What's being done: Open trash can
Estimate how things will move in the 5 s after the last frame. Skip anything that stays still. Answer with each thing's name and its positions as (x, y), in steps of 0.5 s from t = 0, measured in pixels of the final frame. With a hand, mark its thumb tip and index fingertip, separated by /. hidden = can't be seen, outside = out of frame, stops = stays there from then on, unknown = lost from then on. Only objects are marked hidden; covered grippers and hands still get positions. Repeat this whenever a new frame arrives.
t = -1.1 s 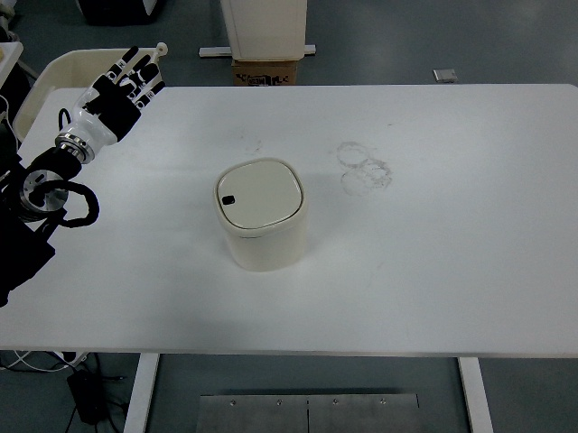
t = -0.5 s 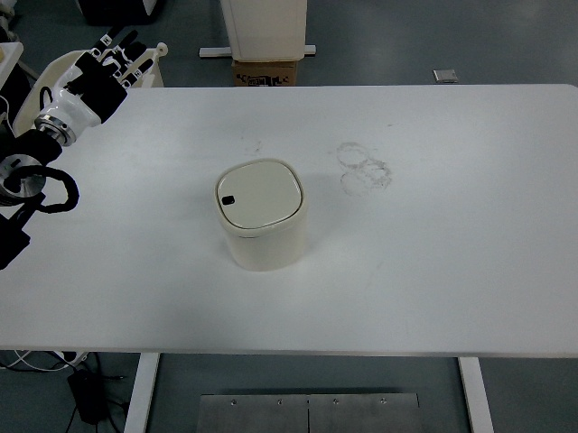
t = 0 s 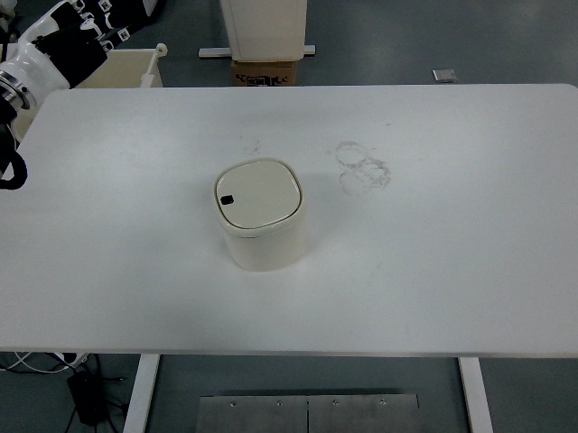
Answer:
black and white robot hand: (143, 7)/(101, 0) (176, 21)/(168, 0) (202, 115)/(232, 33) (206, 184)/(260, 97) (197, 229)/(257, 155) (199, 262)/(263, 189) (195, 262)/(259, 191) (193, 262)/(258, 192) (204, 215)/(267, 135) outside outside

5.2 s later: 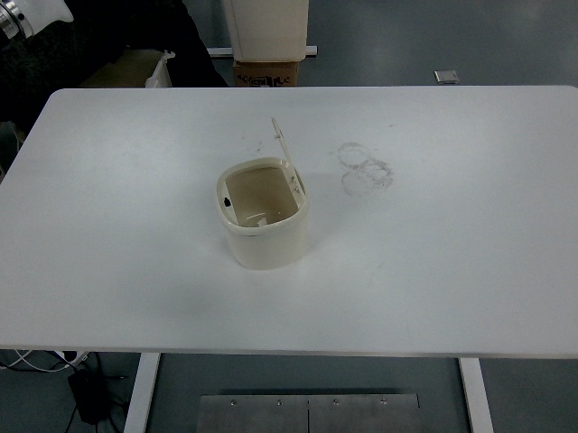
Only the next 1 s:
black and white robot hand: outside (122, 18)/(102, 2) (134, 48)/(117, 40)

